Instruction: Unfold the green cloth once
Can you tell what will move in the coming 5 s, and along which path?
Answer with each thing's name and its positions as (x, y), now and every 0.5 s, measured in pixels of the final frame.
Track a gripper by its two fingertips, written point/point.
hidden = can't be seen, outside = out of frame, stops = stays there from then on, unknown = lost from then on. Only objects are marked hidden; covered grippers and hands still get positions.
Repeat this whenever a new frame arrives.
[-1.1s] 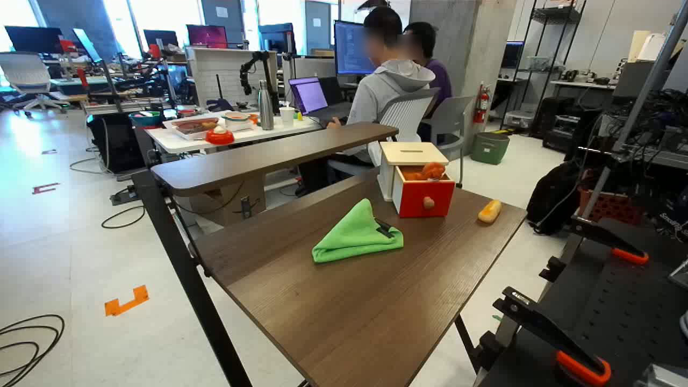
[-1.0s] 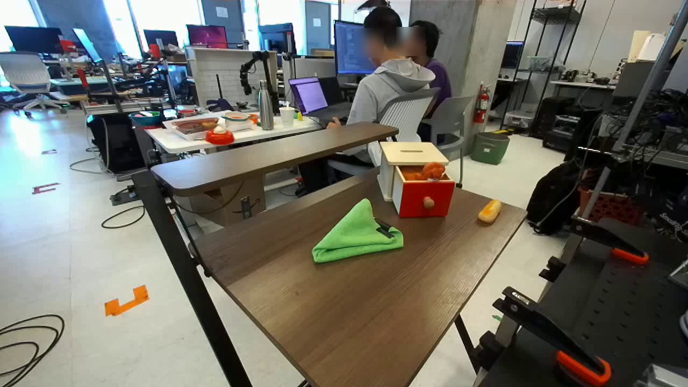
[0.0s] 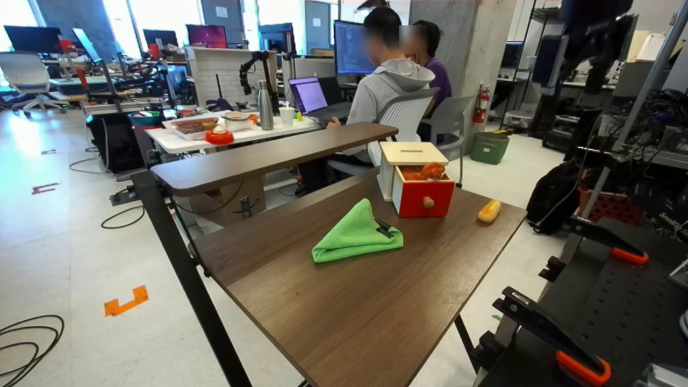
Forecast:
gripper: (590, 94)/(550, 111) (521, 171)/(486, 189) (444, 192)/(407, 205) (411, 208)/(372, 212) (410, 228)/(371, 234) (402, 236)/(379, 240) (393, 236)/(391, 237) (390, 225)/(389, 225) (370, 193)/(369, 193) (344, 185)/(343, 185) (326, 205)/(325, 205)

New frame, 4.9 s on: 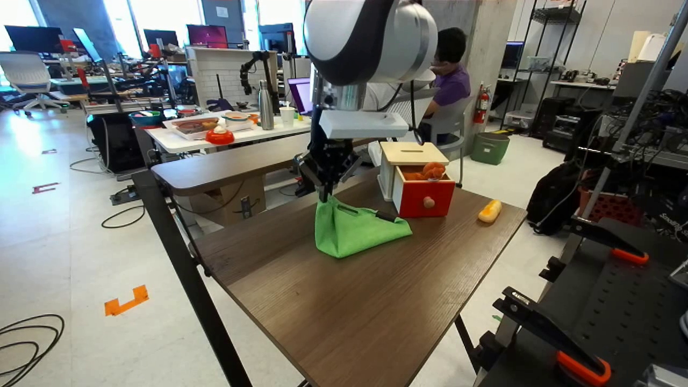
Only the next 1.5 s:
gripper: (326, 200)/(325, 200) (322, 227)/(320, 227) (311, 222)/(309, 222) (318, 220)/(301, 224)

